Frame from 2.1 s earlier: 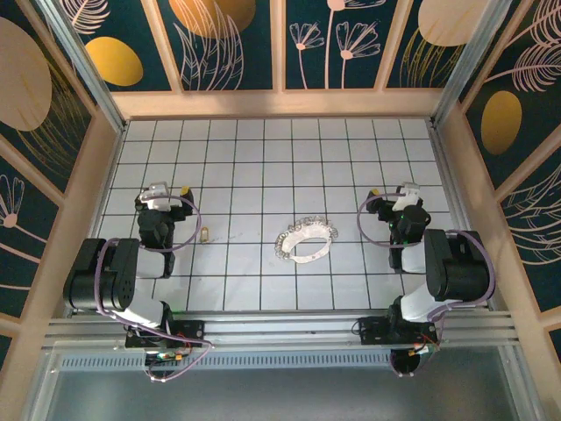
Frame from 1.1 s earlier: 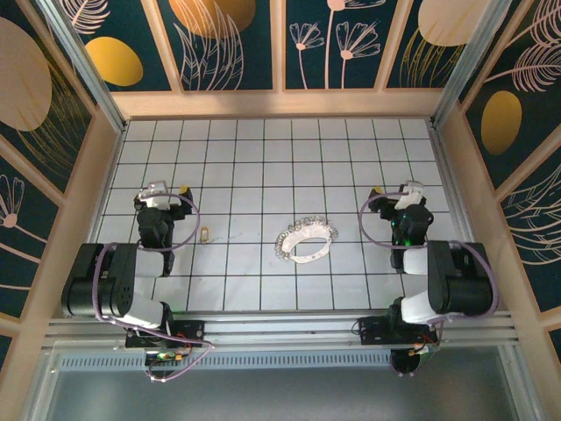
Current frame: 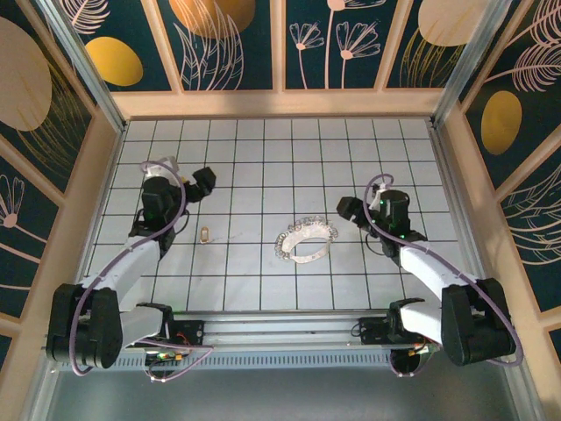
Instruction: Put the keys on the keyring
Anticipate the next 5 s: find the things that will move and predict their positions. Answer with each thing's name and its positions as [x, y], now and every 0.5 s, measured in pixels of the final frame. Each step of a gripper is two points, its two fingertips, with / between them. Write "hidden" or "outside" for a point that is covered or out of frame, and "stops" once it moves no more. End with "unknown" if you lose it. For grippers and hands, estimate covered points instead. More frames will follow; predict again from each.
metal oval keyring holder with small rings: [306, 239] [306, 239] [306, 239] [302, 238] [299, 237] [299, 237] stops
robot's left gripper: [184, 178]/[208, 169] [234, 189]/[258, 185] [255, 199]/[279, 196] [256, 199]/[280, 196] [257, 200]/[282, 198] [260, 200]/[285, 199] [261, 197]/[286, 196] stops
robot's right gripper: [341, 202]/[357, 211] [331, 222]/[346, 228] [329, 231]/[341, 237] [323, 224]/[331, 228] [309, 214]/[322, 220] [318, 219]/[336, 225] [322, 229]/[330, 231] [321, 231]/[328, 233] [319, 229]/[325, 230] [319, 228]/[324, 230] [319, 225]/[323, 226]

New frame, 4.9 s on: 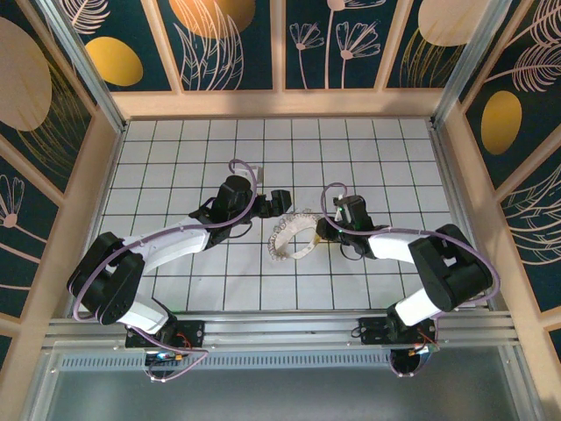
metal oval keyring holder with small rings: [296, 234] [298, 228] [300, 222] [303, 215] [310, 202] [305, 192] [301, 186] [299, 187] [298, 189] [298, 189] [300, 194]
robot's left gripper: [263, 196]/[288, 196] [264, 196]/[289, 195] [265, 195]/[289, 194] [269, 173]/[295, 176] [280, 159]/[306, 165] [279, 155]/[298, 163] [295, 159]/[302, 164] [302, 161]/[307, 166] [304, 157]/[308, 162] [306, 159]/[310, 164] [306, 163]/[309, 166]
robot's right gripper: [319, 226]/[323, 226] [320, 225]/[322, 226] [321, 223]/[321, 223] [324, 200]/[324, 200] [323, 185]/[323, 185] [319, 176]/[319, 176] [315, 167]/[315, 167] [312, 166]/[312, 166] stops

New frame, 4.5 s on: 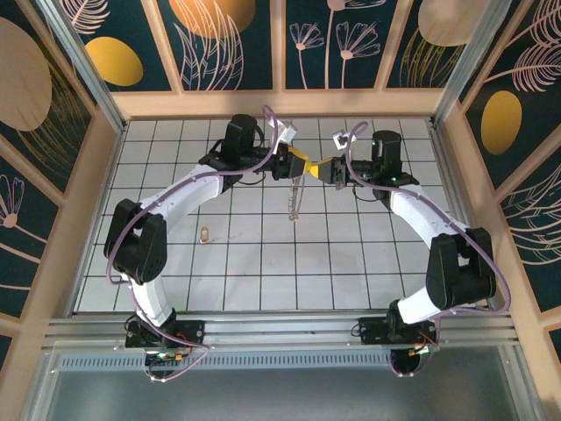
metal oval keyring holder with small rings: [298, 189] [300, 194] [302, 198] [305, 202] [302, 196] [294, 182] [299, 181] [302, 185] stops
robot's left gripper: [306, 159]/[310, 164] [306, 163]/[309, 166] [306, 165]/[308, 167] [306, 167]/[306, 167] [303, 168]/[303, 168] [291, 157]/[291, 157] [293, 155]/[293, 155] [296, 159]/[297, 159] stops
robot's right gripper: [311, 168]/[311, 168] [311, 170]/[311, 170] [311, 169]/[311, 169] [311, 169]/[311, 169] [317, 163]/[323, 160] [329, 164]/[339, 166] [327, 155]/[337, 156] [320, 155]/[326, 154] [316, 155]/[319, 152] [306, 159]/[309, 157] [306, 160]/[308, 158]

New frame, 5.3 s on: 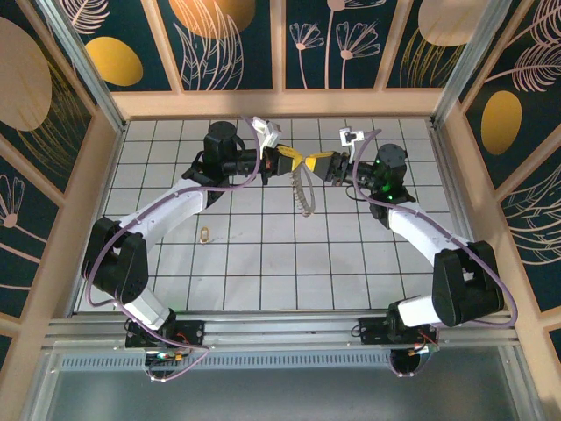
metal oval keyring holder with small rings: [302, 188] [302, 188] [302, 186] [304, 187] [304, 192] [300, 194] [308, 187] [303, 179] stops
robot's left gripper: [300, 157]/[300, 157] [300, 158]/[300, 159] [301, 157]/[301, 157] [301, 158]/[301, 158] [302, 157]/[302, 158] [301, 157]/[301, 157] [284, 134]/[297, 148] [273, 122]/[294, 137] [276, 126]/[296, 137] [280, 134]/[298, 144] [285, 136]/[300, 145]
robot's right gripper: [307, 160]/[309, 158] [313, 156]/[316, 153] [310, 159]/[312, 156] [308, 160]/[310, 157] [306, 160]/[307, 158] [305, 160]/[305, 160] [309, 158]/[309, 158] [307, 151]/[307, 151] [309, 149]/[309, 149] stops

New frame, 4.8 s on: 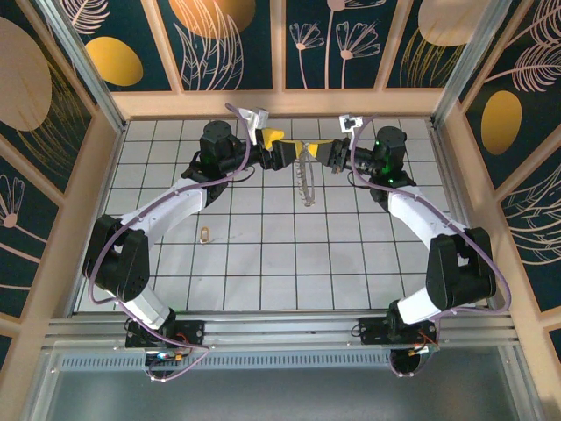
robot's left gripper: [283, 134]/[299, 144] [288, 136]/[303, 145] [287, 133]/[294, 139] [293, 144]/[295, 148] [296, 147]/[297, 150] [300, 150]/[301, 153] [302, 151]/[302, 154] [304, 152]/[304, 153] stops

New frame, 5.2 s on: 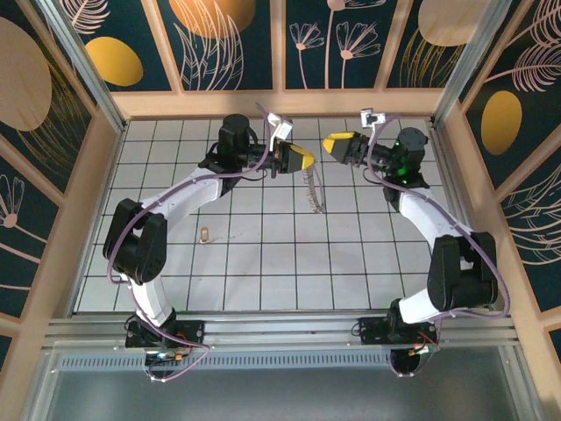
metal oval keyring holder with small rings: [314, 184] [313, 182] [312, 184] [312, 182] [312, 182] [315, 168] [317, 160] [312, 160] [307, 159] stops
robot's left gripper: [311, 158]/[311, 158] [312, 156]/[312, 156] [313, 153]/[313, 153] [313, 154]/[313, 155] [312, 155]/[312, 155] [296, 120]/[301, 128] [299, 115]/[302, 124] [303, 119]/[305, 126] [304, 118]/[305, 124] [305, 120]/[305, 125] [305, 125]/[306, 128]
robot's right gripper: [324, 141]/[328, 137] [329, 148]/[331, 144] [322, 156]/[324, 151] [318, 155]/[319, 151] [317, 155]/[317, 155] [322, 141]/[322, 141] [328, 122]/[328, 122] [319, 122]/[319, 122] [316, 123]/[316, 123] stops

